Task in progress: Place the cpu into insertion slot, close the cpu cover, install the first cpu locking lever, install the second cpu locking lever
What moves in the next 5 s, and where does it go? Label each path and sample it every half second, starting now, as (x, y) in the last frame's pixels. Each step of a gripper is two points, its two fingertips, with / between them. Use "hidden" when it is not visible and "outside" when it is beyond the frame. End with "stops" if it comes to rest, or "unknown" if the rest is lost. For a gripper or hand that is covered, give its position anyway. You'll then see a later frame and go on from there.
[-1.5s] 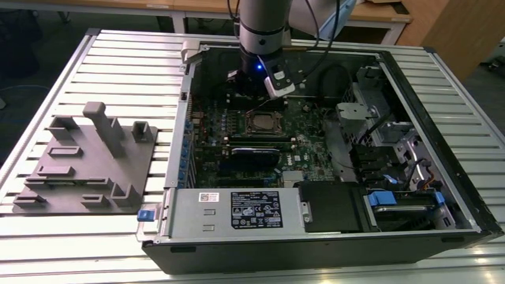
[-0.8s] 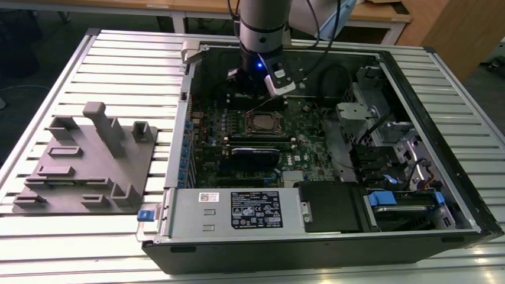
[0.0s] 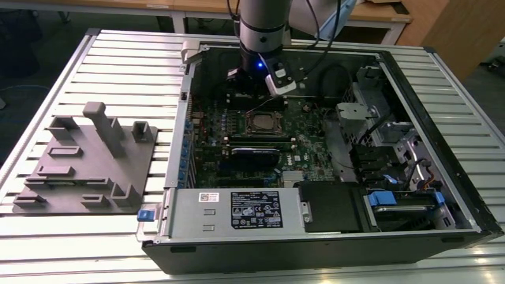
gripper: (255, 104)/(255, 104) (256, 104)/(256, 104) (258, 104)/(257, 104) (259, 104)/(259, 104) (261, 105)/(261, 104) (263, 105)/(263, 104) stops

